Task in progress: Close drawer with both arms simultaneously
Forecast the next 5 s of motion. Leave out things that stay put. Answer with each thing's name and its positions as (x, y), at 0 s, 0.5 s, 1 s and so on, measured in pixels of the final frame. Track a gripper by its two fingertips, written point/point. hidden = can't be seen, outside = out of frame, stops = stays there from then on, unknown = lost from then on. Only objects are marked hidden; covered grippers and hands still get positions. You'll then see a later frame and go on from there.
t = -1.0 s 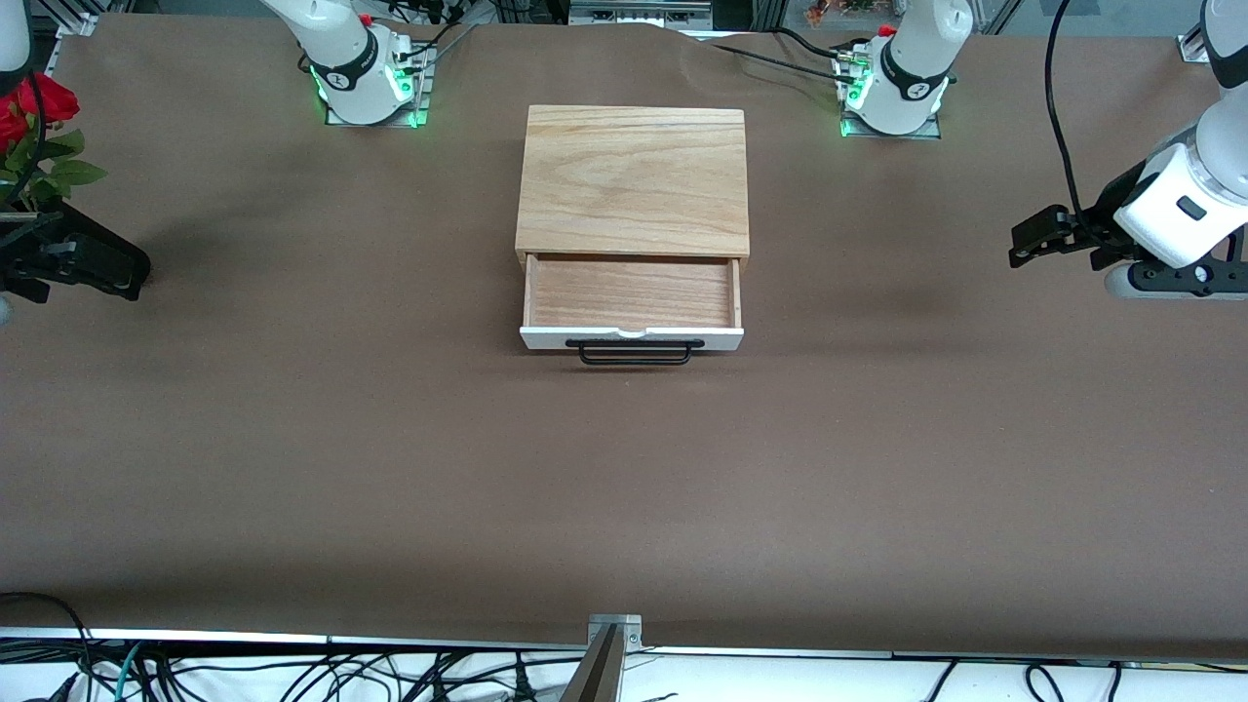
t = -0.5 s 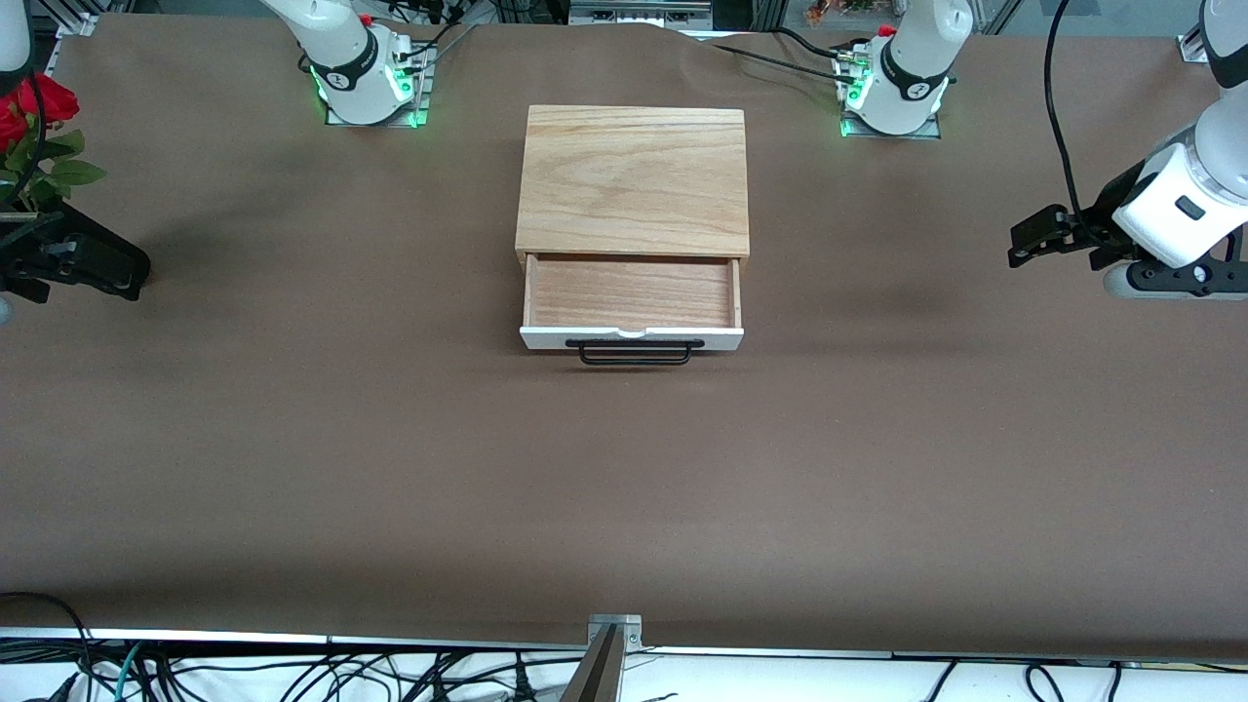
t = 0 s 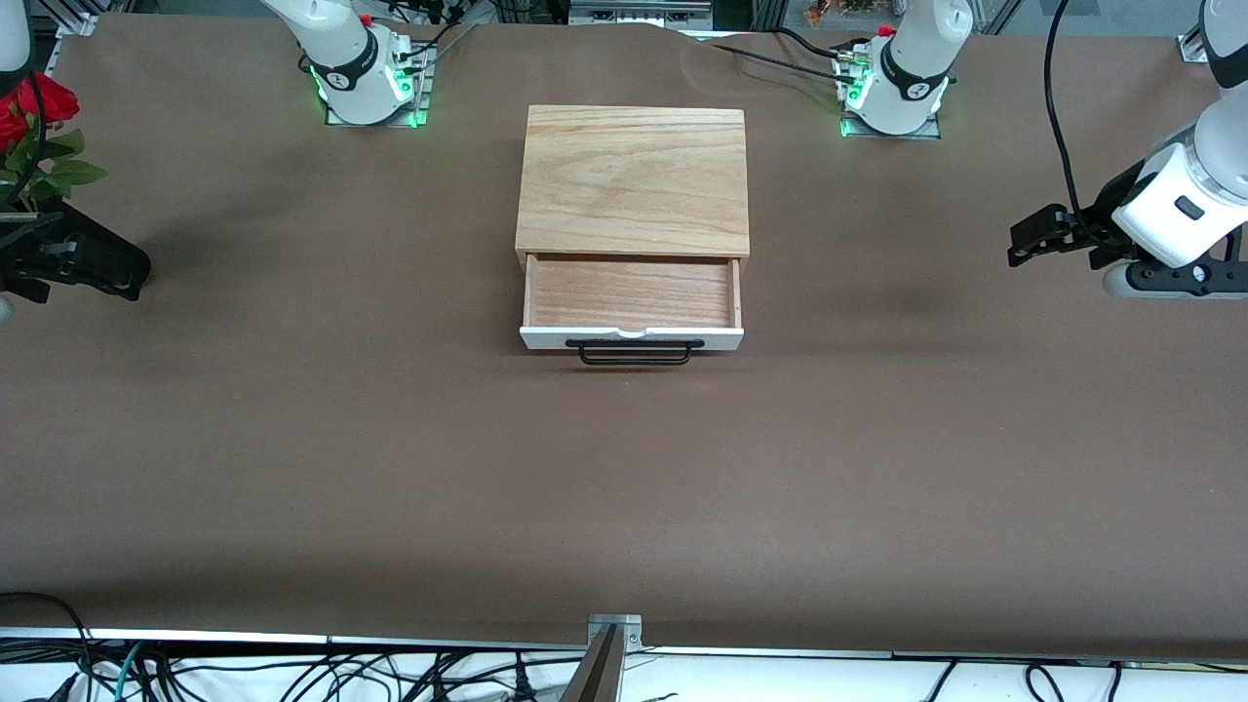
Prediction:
robot's left gripper: (1012, 259)/(1087, 260) (1012, 255)/(1086, 257) (1011, 255)/(1086, 257) (1014, 254)/(1091, 256) (1004, 251)/(1081, 256) (970, 263)/(1041, 269) (878, 294)/(942, 306) (760, 336)/(816, 350) (701, 372)/(751, 380) (678, 343)/(728, 353) (676, 339)/(725, 347)
robot's right gripper: (50, 297)/(133, 294) (52, 297)/(135, 295) (52, 297)/(135, 295) (52, 297)/(135, 296) (52, 297)/(135, 296) (84, 308)/(164, 305) (213, 366)/(283, 354) (379, 420)/(437, 402) (481, 415)/(537, 403) (518, 373)/(571, 362) (524, 353)/(576, 341)

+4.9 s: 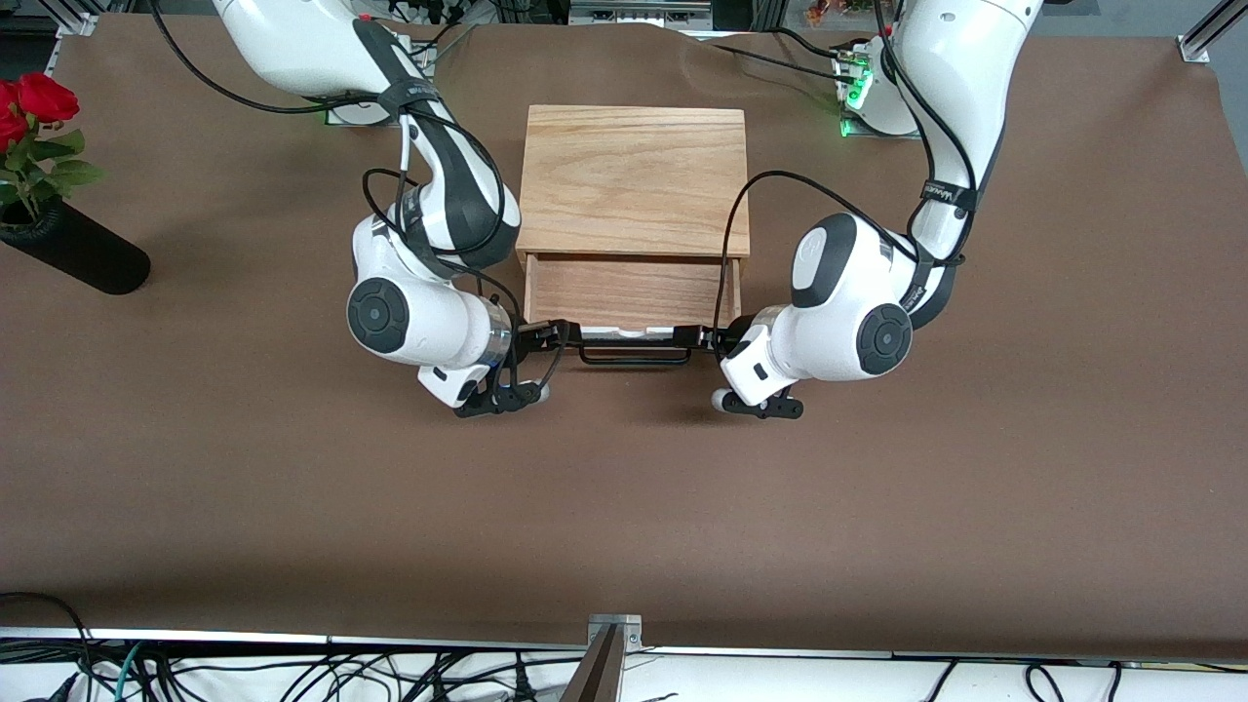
wooden drawer with white front: (632, 296) (632, 289) (632, 270) (632, 244) (632, 230) stops
robot's left gripper: (675, 339)/(725, 347) (677, 334)/(726, 341) (685, 313)/(734, 321) (692, 285)/(741, 291) (689, 263)/(742, 267) (717, 299)/(771, 298) (822, 299)/(887, 300) (975, 241)/(1052, 237) (1038, 241)/(1117, 237) stops
robot's right gripper: (523, 355)/(575, 343) (523, 344)/(575, 331) (535, 323)/(586, 309) (535, 300)/(584, 286) (527, 278)/(576, 263) (526, 280)/(576, 265) (497, 327)/(552, 310) (391, 357)/(454, 347) (205, 327)/(278, 332) (86, 295)/(166, 306) (70, 256)/(153, 267)

